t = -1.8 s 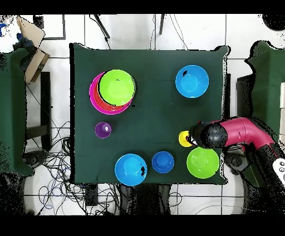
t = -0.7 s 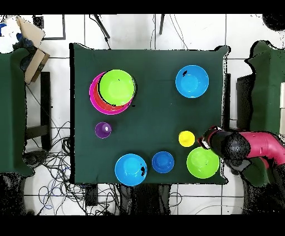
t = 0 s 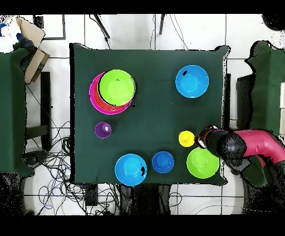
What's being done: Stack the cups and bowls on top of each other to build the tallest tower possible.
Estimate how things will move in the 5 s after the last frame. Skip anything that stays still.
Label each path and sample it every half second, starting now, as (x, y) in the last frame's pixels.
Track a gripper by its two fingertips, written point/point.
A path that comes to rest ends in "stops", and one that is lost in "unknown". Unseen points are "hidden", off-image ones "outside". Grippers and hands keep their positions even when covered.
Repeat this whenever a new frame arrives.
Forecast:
yellow cup: (187, 138) (187, 138) (187, 138) (187, 137) (187, 137) (188, 137) (185, 136) (184, 136) (179, 132) (164, 121) (146, 111)
gripper: (197, 135)/(203, 129) (194, 134)/(200, 128) (187, 132)/(193, 126) (183, 131)/(188, 125) (183, 133)/(189, 127) (182, 135)/(188, 128) (183, 133)/(187, 128) (186, 130)/(186, 130) (183, 125)/(183, 125) (167, 113)/(167, 113) (149, 103)/(149, 103)

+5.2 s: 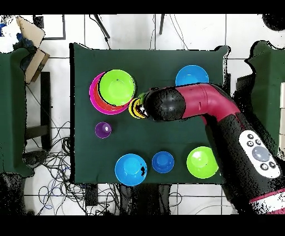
yellow cup: (139, 108) (139, 94) (131, 81) (120, 70) (121, 67) (126, 76) (126, 79) (119, 76) (114, 77) (116, 75) (121, 76)
green bowl: (117, 88) (117, 88) (117, 88) (117, 88) (117, 87) (124, 80) (124, 81) (126, 85) (127, 92) (126, 98) (125, 101)
gripper: (146, 100)/(146, 100) (145, 88)/(145, 88) (139, 74)/(139, 74) (128, 63)/(128, 63) (128, 62)/(128, 62) (132, 72)/(132, 72) (132, 76)/(132, 76) (127, 73)/(127, 73) (123, 74)/(123, 74) (125, 72)/(125, 72) (130, 72)/(130, 72)

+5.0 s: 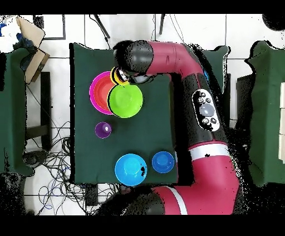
yellow cup: (121, 76) (120, 82) (119, 93) (122, 102) (126, 101) (123, 102) (118, 106) (115, 110) (116, 105) (118, 93) (117, 85)
green bowl: (125, 101) (126, 99) (126, 98) (127, 96) (128, 93) (127, 94) (122, 103) (114, 107) (117, 101) (124, 94) (117, 88)
gripper: (129, 72)/(129, 72) (129, 79)/(129, 79) (127, 90)/(127, 90) (129, 100)/(129, 100) (131, 97)/(131, 97) (129, 97)/(129, 97) (124, 102)/(124, 102) (120, 105)/(120, 105) (121, 100)/(121, 100) (123, 86)/(123, 86) (122, 78)/(122, 78)

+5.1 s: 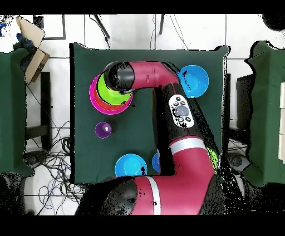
gripper: (121, 77)/(121, 77) (117, 75)/(117, 75) (118, 75)/(118, 75) (121, 75)/(121, 75) (120, 76)/(120, 76) (121, 80)/(121, 80) (122, 84)/(122, 84) (120, 85)/(121, 84) (115, 86)/(123, 82) (114, 86)/(122, 82) (113, 84)/(122, 80)

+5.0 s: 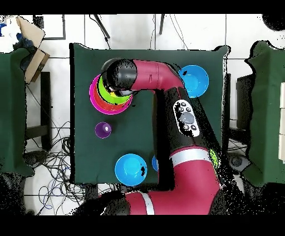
gripper: (113, 85)/(122, 80) (114, 82)/(123, 77) (125, 86)/(134, 82) (156, 105)/(165, 102) (164, 122)/(173, 118) (159, 132)/(167, 128) (152, 142)/(159, 137) (141, 143)/(149, 137) (133, 142)/(139, 137) (134, 144)/(140, 138) (130, 147)/(136, 141)

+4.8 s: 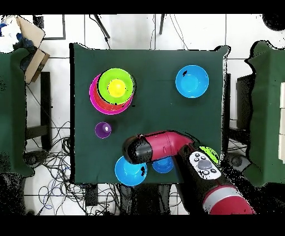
gripper: (132, 146)/(138, 140) (122, 151)/(128, 144) (119, 154)/(124, 148) (120, 151)/(126, 145) (122, 148)/(128, 142) (129, 146)/(135, 140) (140, 147)/(145, 141) (143, 151)/(149, 145) (144, 155)/(150, 149) (142, 155)/(148, 149) (140, 157)/(145, 150)

